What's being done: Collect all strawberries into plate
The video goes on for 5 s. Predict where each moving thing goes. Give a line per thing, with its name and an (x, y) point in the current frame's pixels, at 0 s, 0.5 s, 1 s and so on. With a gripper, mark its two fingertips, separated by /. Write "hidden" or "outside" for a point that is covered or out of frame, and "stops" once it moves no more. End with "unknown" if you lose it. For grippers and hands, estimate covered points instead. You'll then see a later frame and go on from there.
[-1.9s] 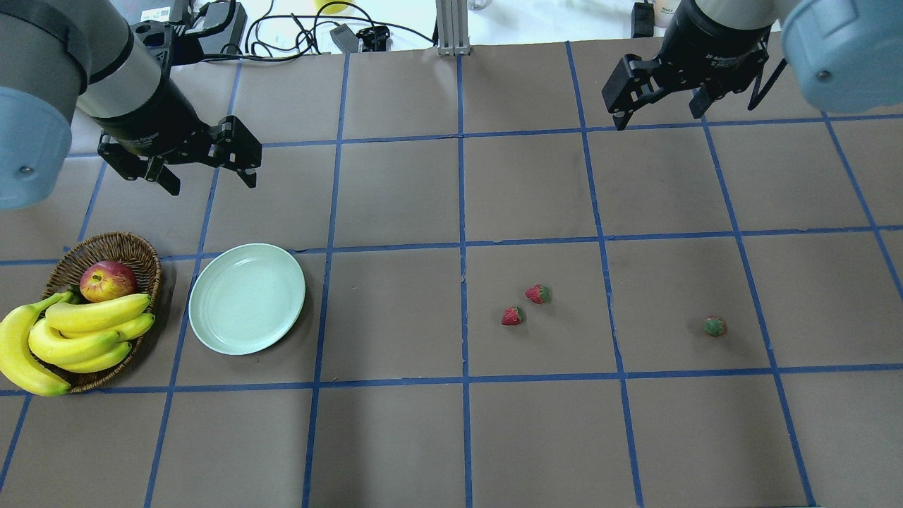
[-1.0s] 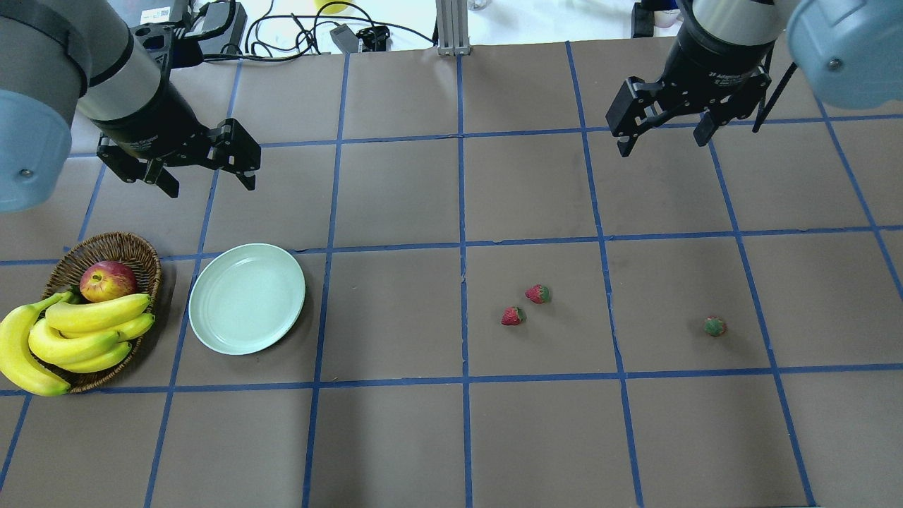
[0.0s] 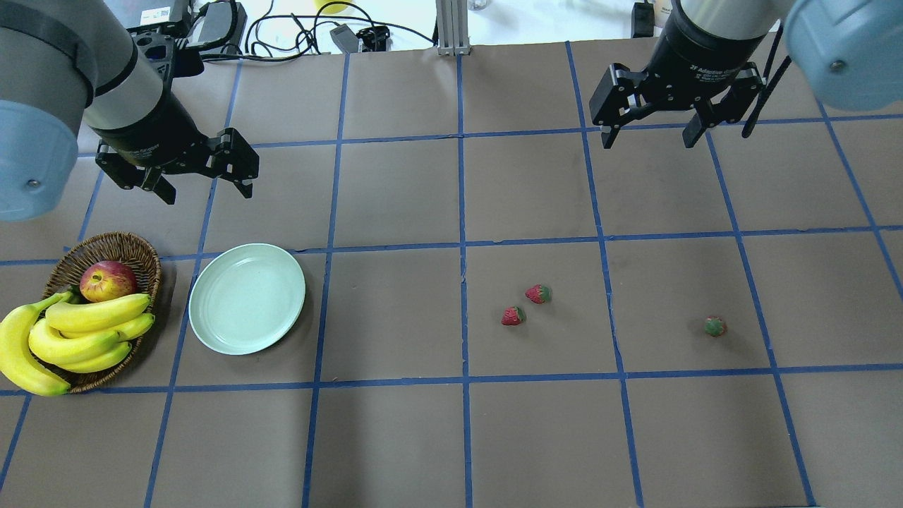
red strawberry: (512, 316) (512, 316) (512, 316) (512, 316) (512, 316) (512, 316) (509, 316) (494, 304) (441, 282) (412, 294) (398, 298)
robot's right gripper: (608, 142)/(683, 142) (578, 146)/(654, 159) (511, 192)/(571, 225) (482, 243)/(524, 283) (501, 301)/(539, 339) (501, 297)/(535, 331) (499, 300)/(522, 323) (493, 295)/(506, 306) (418, 274)/(436, 278) (394, 294)/(411, 294) (392, 294)/(419, 292)

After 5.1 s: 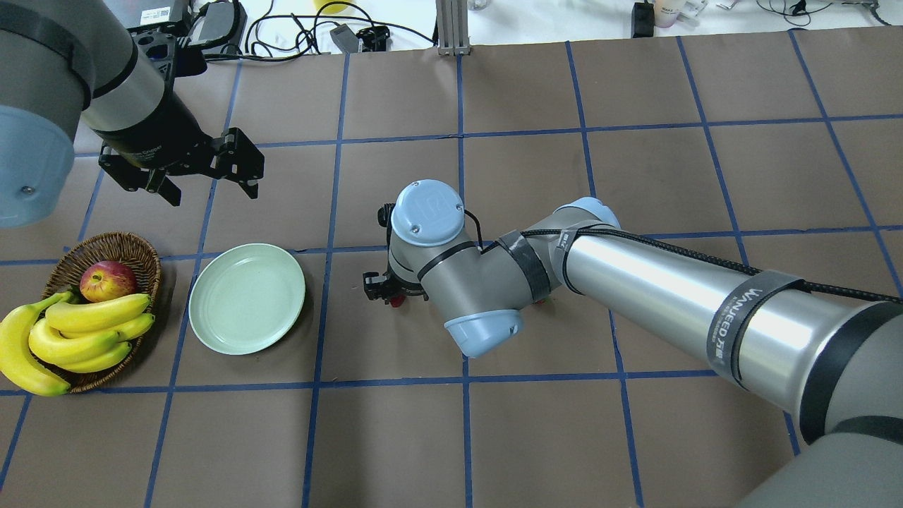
red strawberry: hidden hidden hidden (538, 294) (538, 294) (538, 294) (535, 291) (470, 280) (415, 312) stops
robot's right gripper: (390, 295)/(421, 293) (401, 269)/(453, 262) (493, 234)/(545, 225) (533, 274)/(579, 258) (521, 294)/(565, 274) (516, 306)/(554, 286) (528, 296)/(543, 288) (457, 286)/(474, 280) (413, 314)/(431, 312) (402, 302)/(441, 306) (498, 241)/(553, 246)

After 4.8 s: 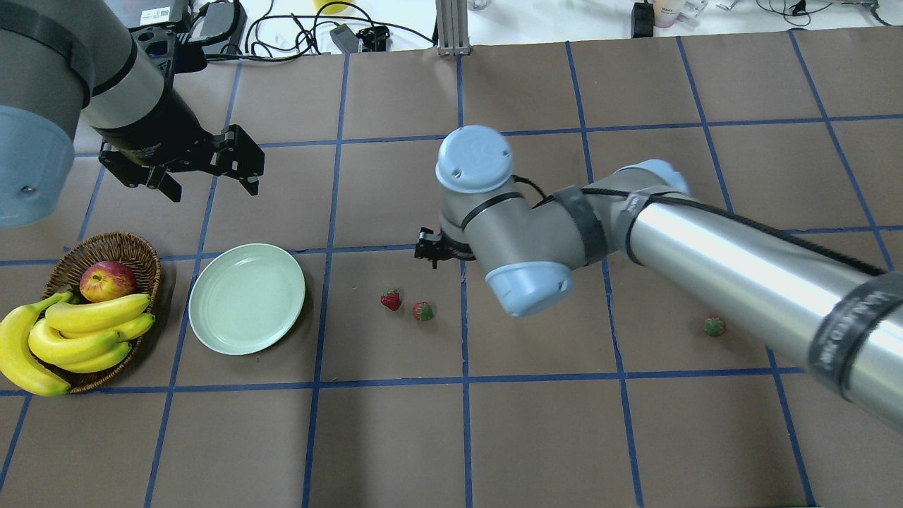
red strawberry: (714, 326) (714, 326) (714, 326) (714, 326) (714, 326) (713, 326) (710, 327) (706, 326) (665, 308) (553, 273) (450, 260)
robot's right gripper: (438, 264)/(490, 270) (587, 222)/(646, 226) (677, 244)/(737, 256) (700, 271)/(758, 290) (695, 293)/(749, 316) (691, 306)/(741, 328) (692, 313)/(721, 327) (695, 321)/(714, 329) (657, 300)/(676, 305) (538, 272)/(557, 271) (439, 258)/(457, 258)

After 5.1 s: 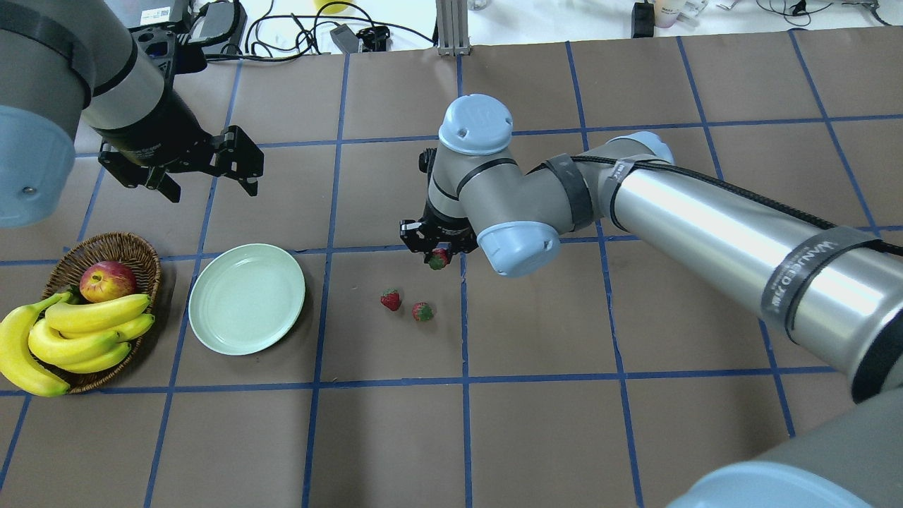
robot's left gripper: (182, 196)/(253, 189) (184, 197)/(254, 190) (184, 197)/(254, 190) (184, 197)/(255, 190) (184, 198)/(254, 191) (182, 196)/(253, 189) (186, 199)/(255, 190) (248, 206)/(310, 198) (327, 232)/(382, 225) (376, 247)/(427, 241) (399, 255)/(447, 250)
robot's right gripper: (431, 257)/(449, 257) (414, 255)/(431, 256) (416, 267)/(433, 267) (403, 265)/(444, 269) (418, 249)/(470, 254) (554, 208)/(612, 206) (640, 156)/(709, 151) (623, 148)/(701, 135) (612, 155)/(689, 139) (607, 143)/(682, 127) (613, 133)/(690, 117)

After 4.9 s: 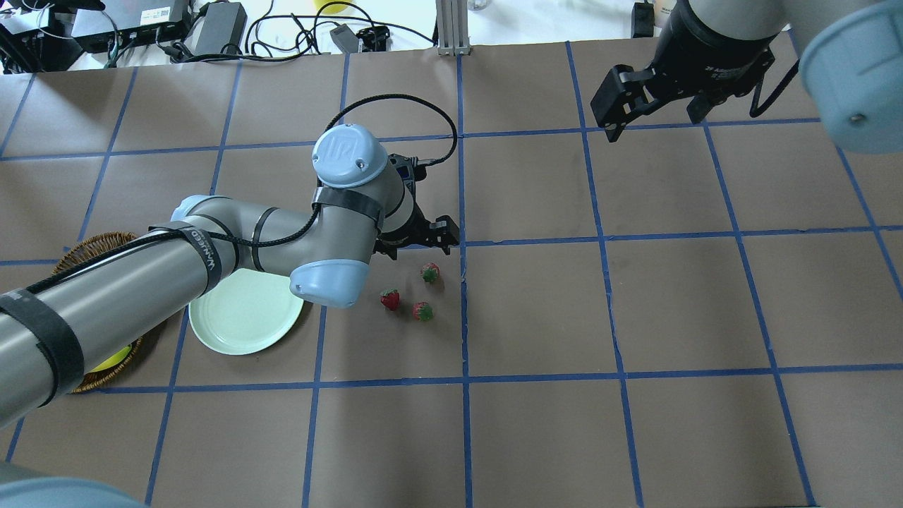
red strawberry: (430, 272) (430, 272) (430, 272) (430, 265) (368, 240) (285, 230) (225, 265) (227, 306) (231, 334) stops
robot's left gripper: (396, 254)/(445, 248) (403, 263)/(449, 258) (409, 272)/(446, 268) (424, 264)/(440, 262) (380, 231)/(398, 228) (272, 227)/(291, 226) (217, 269)/(235, 267) (207, 287)/(236, 283) (205, 261)/(258, 254) (285, 245)/(336, 235) (346, 277)/(395, 265)

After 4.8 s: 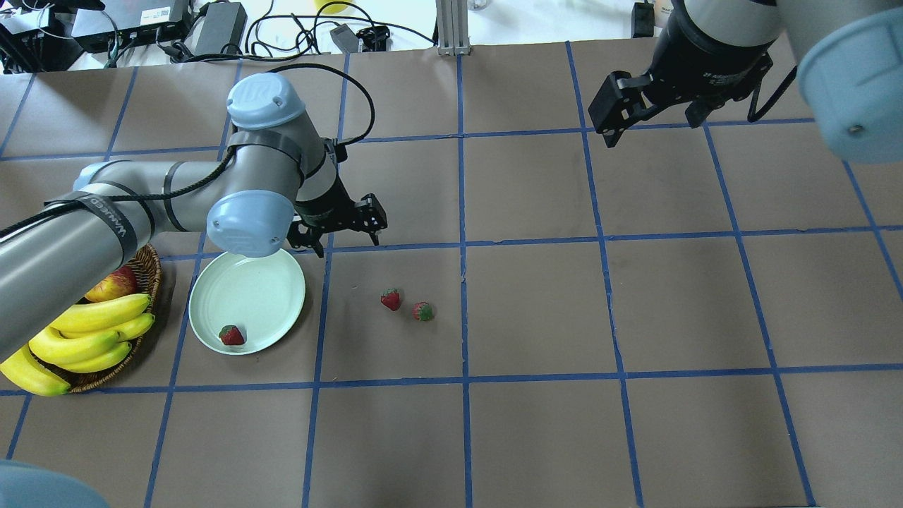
red strawberry: (391, 301) (391, 301) (390, 300) (387, 299) (346, 250) (282, 228) (252, 266) (238, 270) (227, 274) stops
robot's left gripper: (329, 257)/(379, 245) (358, 296)/(407, 283) (369, 306)/(406, 296) (376, 298)/(393, 294) (325, 241)/(343, 238) (256, 244)/(275, 244) (241, 271)/(260, 270) (218, 273)/(261, 269) (206, 258)/(261, 252) (278, 247)/(332, 240) (354, 267)/(404, 247)

